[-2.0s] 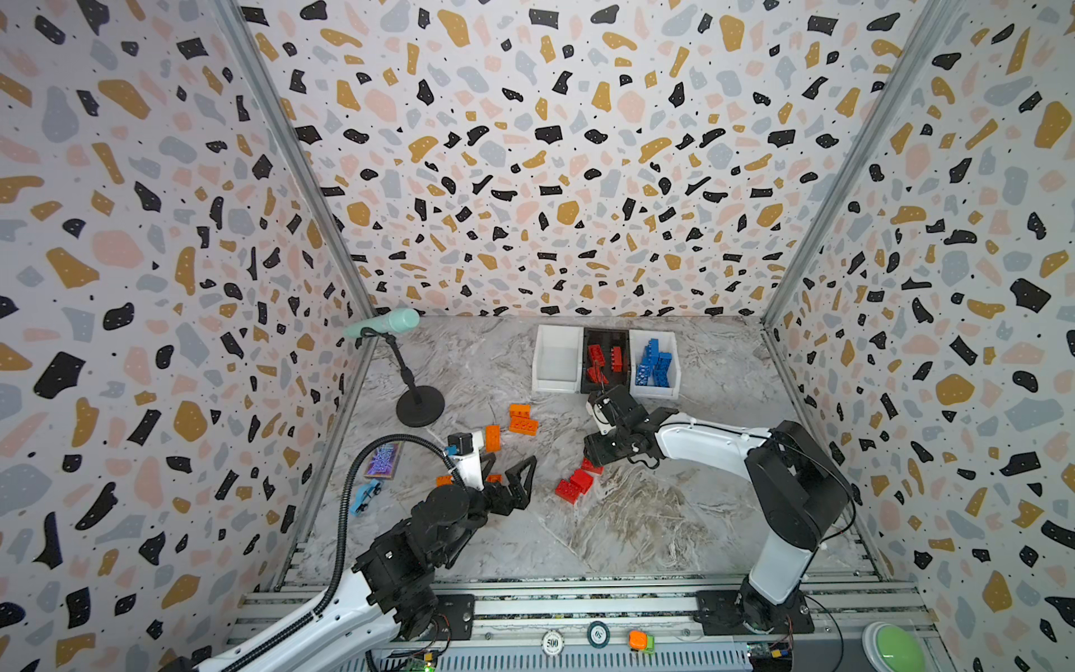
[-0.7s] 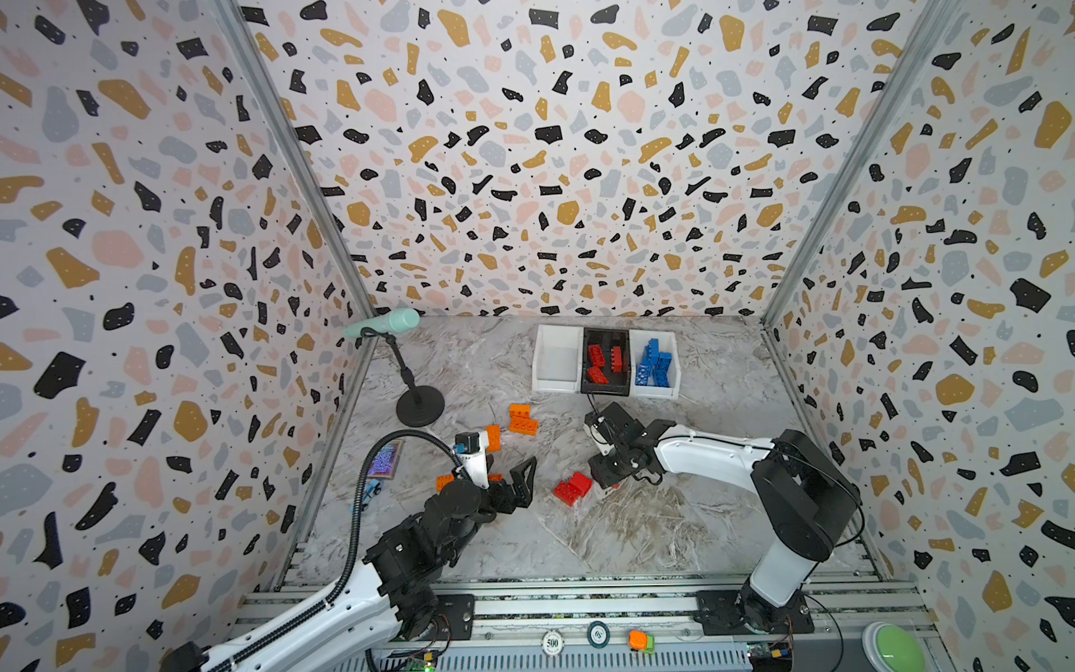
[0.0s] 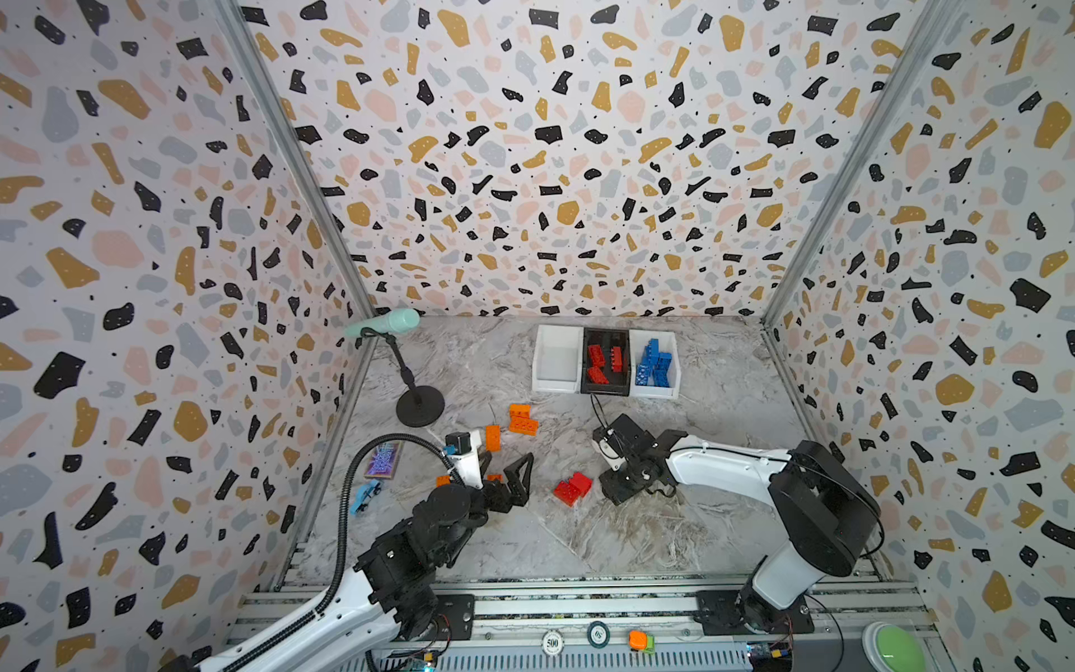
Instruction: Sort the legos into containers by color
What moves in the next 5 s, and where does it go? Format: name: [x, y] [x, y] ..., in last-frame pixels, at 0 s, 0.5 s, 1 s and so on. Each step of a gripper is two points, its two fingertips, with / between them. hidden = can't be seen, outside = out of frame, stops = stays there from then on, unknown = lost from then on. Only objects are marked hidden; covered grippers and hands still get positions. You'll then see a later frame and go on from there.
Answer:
robot's left gripper: [492, 454]/[532, 457] [497, 455]/[537, 458] [526, 439]/[569, 448] [540, 440]/[582, 455] [560, 460]/[597, 483] [568, 461]/[599, 483] [566, 471]/[592, 492] [577, 468]/[591, 480] [599, 398]/[614, 408] [600, 344]/[619, 354] [588, 334]/[622, 348]
robot's right gripper: [601, 491]/[618, 481] [603, 466]/[614, 461] [606, 361]/[617, 359] [595, 347]/[628, 341] [629, 406]/[667, 398] [639, 419]/[678, 413] [648, 417]/[687, 413] [655, 419]/[694, 415] [668, 414]/[709, 412] stops

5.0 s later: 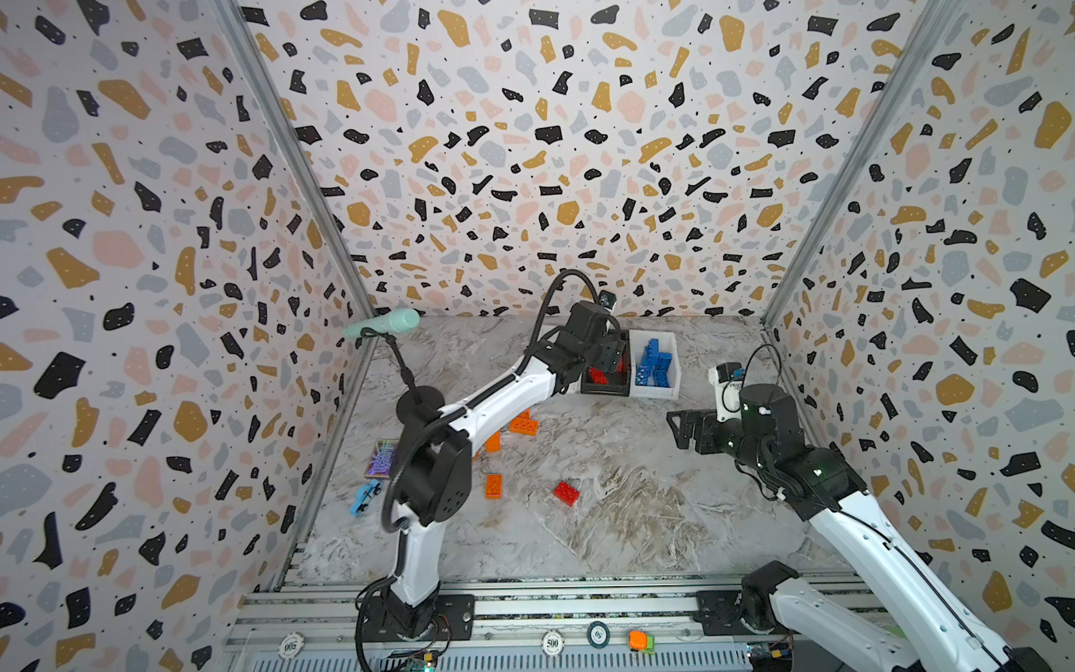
red lego brick: [566, 492] hidden hidden hidden hidden hidden hidden [600, 348] stops
robot's left gripper: [590, 334]/[622, 348] [536, 467]/[571, 490] [537, 481]/[573, 507] [548, 483]/[573, 500] [571, 456]/[590, 467] [603, 355]/[622, 361] [590, 337]/[626, 346] [551, 348]/[593, 354] [494, 417]/[536, 419] [497, 405]/[536, 407] [506, 407]/[532, 409]
robot's right gripper: [669, 414]/[710, 413] [665, 420]/[703, 418] [668, 425]/[707, 425] [671, 426]/[710, 426] [673, 426]/[713, 425] [669, 429]/[709, 430] [668, 429]/[709, 432] [661, 428]/[699, 430] [614, 444]/[650, 437] [603, 429]/[641, 423] [607, 426]/[645, 421]

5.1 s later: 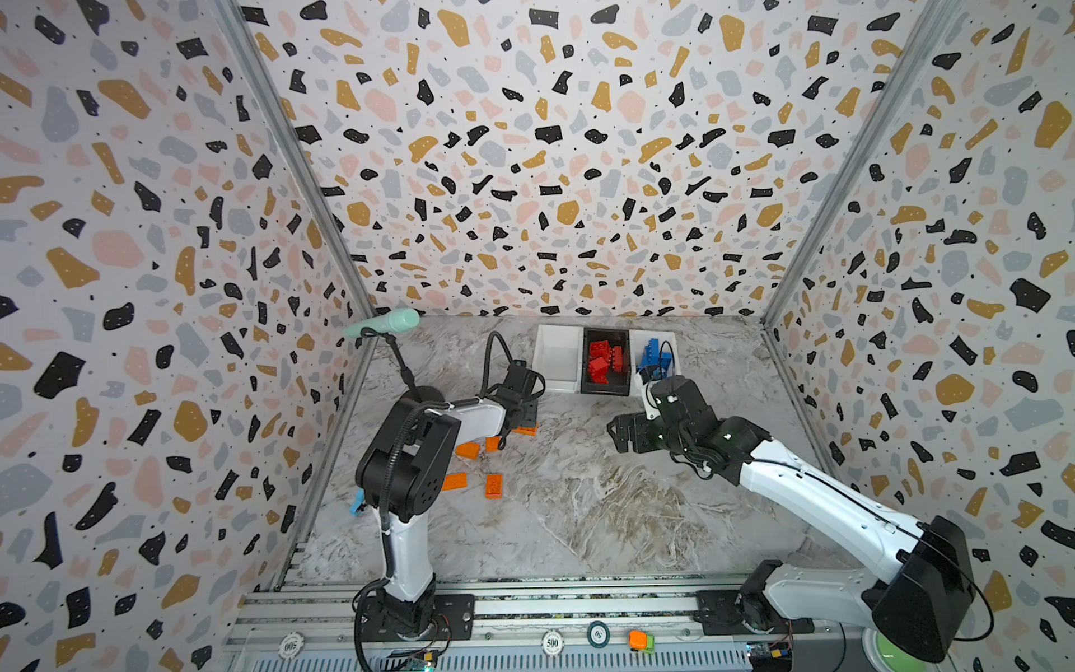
orange lego brick: [522, 427] [522, 427] [522, 427] [522, 427] [522, 427] hidden hidden hidden hidden hidden [563, 360]
robot's left gripper: [509, 408]/[530, 410] [511, 396]/[531, 398] [545, 335]/[564, 336] [548, 337]/[584, 337] [514, 386]/[556, 390] [504, 421]/[544, 428] [505, 421]/[542, 427] [511, 422]/[535, 426] [532, 365]/[557, 367] [554, 339]/[585, 342] [518, 369]/[555, 368]
robot's right gripper: [608, 425]/[646, 420] [611, 422]/[649, 418] [624, 419]/[662, 417] [639, 416]/[677, 416] [638, 421]/[675, 418] [634, 427]/[671, 422] [636, 425]/[674, 421] [635, 425]/[674, 422] [636, 423]/[674, 419] [645, 417]/[684, 415] [643, 428]/[680, 424]

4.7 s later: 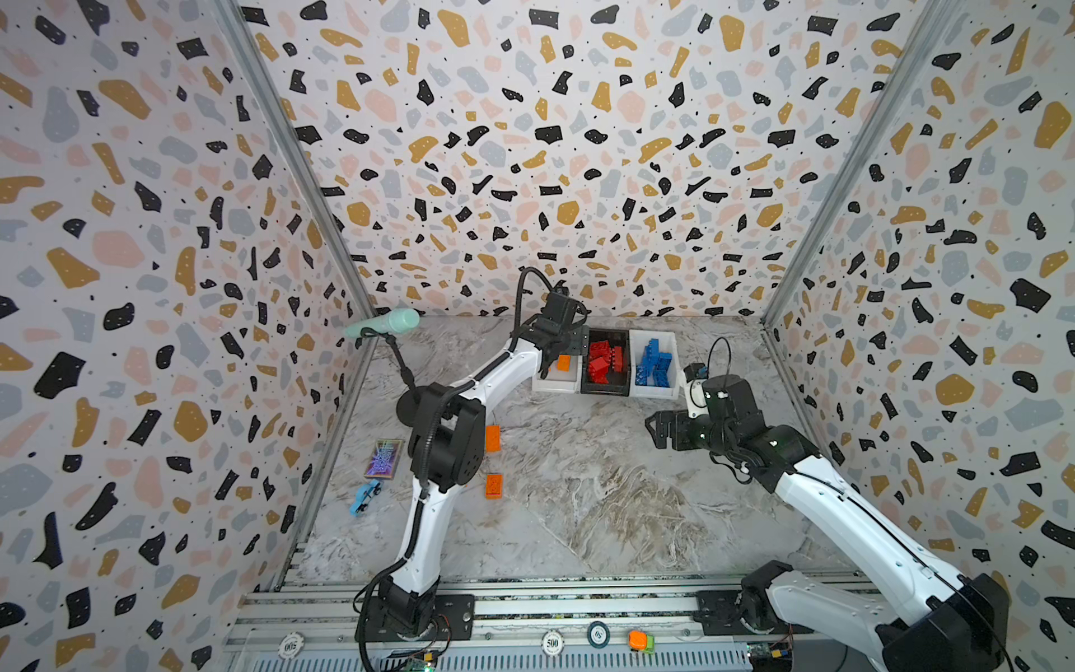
orange lego brick: [492, 437] hidden hidden hidden hidden hidden hidden [559, 373] stops
robot's left gripper: [553, 335]/[586, 338] [492, 406]/[530, 405] [475, 427]/[510, 424] [483, 437]/[507, 435] [491, 432]/[505, 431] [538, 371]/[551, 371] [554, 343]/[584, 344] [495, 389]/[528, 380] [438, 456]/[470, 434] [446, 459]/[474, 438] [457, 455]/[479, 437]
robot's right gripper: [645, 421]/[684, 418] [634, 432]/[670, 426] [613, 443]/[650, 434] [612, 437]/[650, 430] [614, 436]/[653, 429] [621, 432]/[660, 425] [630, 430]/[669, 426] [626, 436]/[662, 430] [611, 448]/[646, 437] stops

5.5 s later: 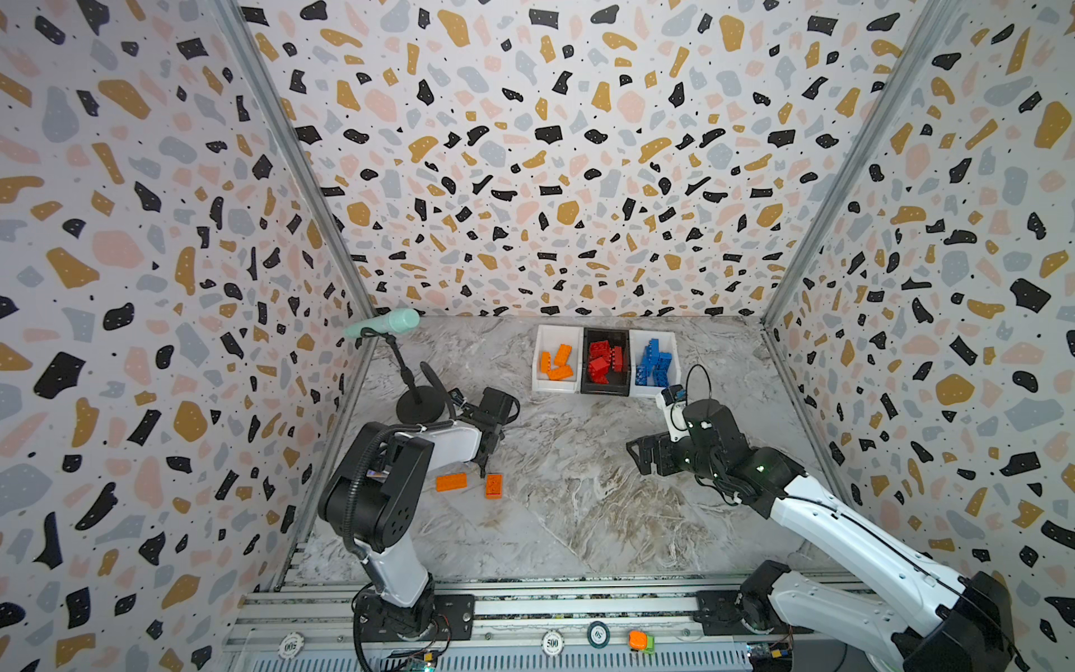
robot's left gripper: [467, 440]/[480, 432] [512, 389]/[526, 385] [543, 345]/[560, 343] [516, 363]/[538, 359] [471, 471]/[500, 466] [481, 485]/[506, 481] [497, 469]/[511, 467] [556, 374]/[569, 374] [543, 350]/[577, 349] [479, 426]/[514, 409] [440, 488]/[466, 458]
robot's right gripper: [628, 443]/[664, 436] [632, 440]/[669, 433] [635, 437]/[674, 431] [629, 439]/[666, 433] [600, 461]/[637, 448] [595, 463]/[634, 450] [599, 459]/[638, 447] [621, 436]/[661, 429] [636, 428]/[675, 425] [626, 439]/[662, 432] [623, 447]/[657, 438]

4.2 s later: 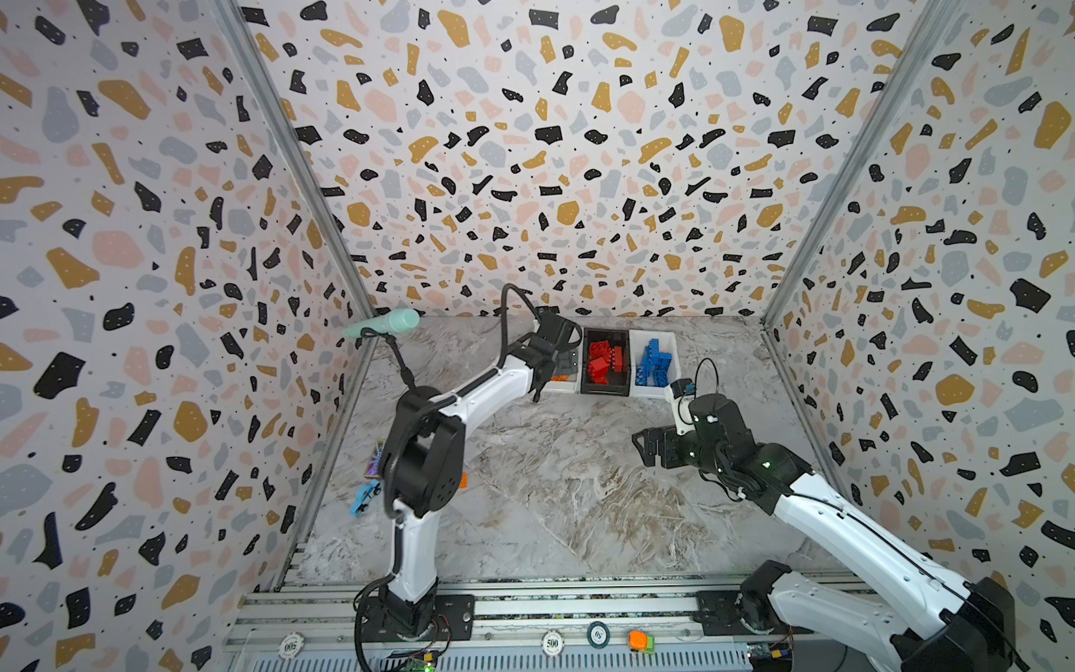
orange lego brick: [450, 482] hidden hidden hidden [455, 480] hidden hidden [501, 450] hidden [564, 363] [563, 363]
robot's left gripper: [533, 359]/[569, 357] [452, 476]/[483, 451] [439, 494]/[460, 463] [445, 493]/[462, 460] [445, 487]/[462, 462] [442, 493]/[454, 479] [445, 490]/[457, 478] [487, 452]/[501, 446] [531, 371]/[545, 365] [544, 350]/[573, 338] [520, 341]/[562, 331]
robot's right gripper: [633, 435]/[671, 431] [622, 441]/[657, 433] [625, 446]/[660, 437] [634, 449]/[669, 441] [643, 442]/[680, 435] [647, 441]/[684, 434] [650, 440]/[687, 433] [650, 443]/[688, 437] [653, 441]/[692, 436] [673, 433]/[716, 432] [668, 435]/[709, 435]

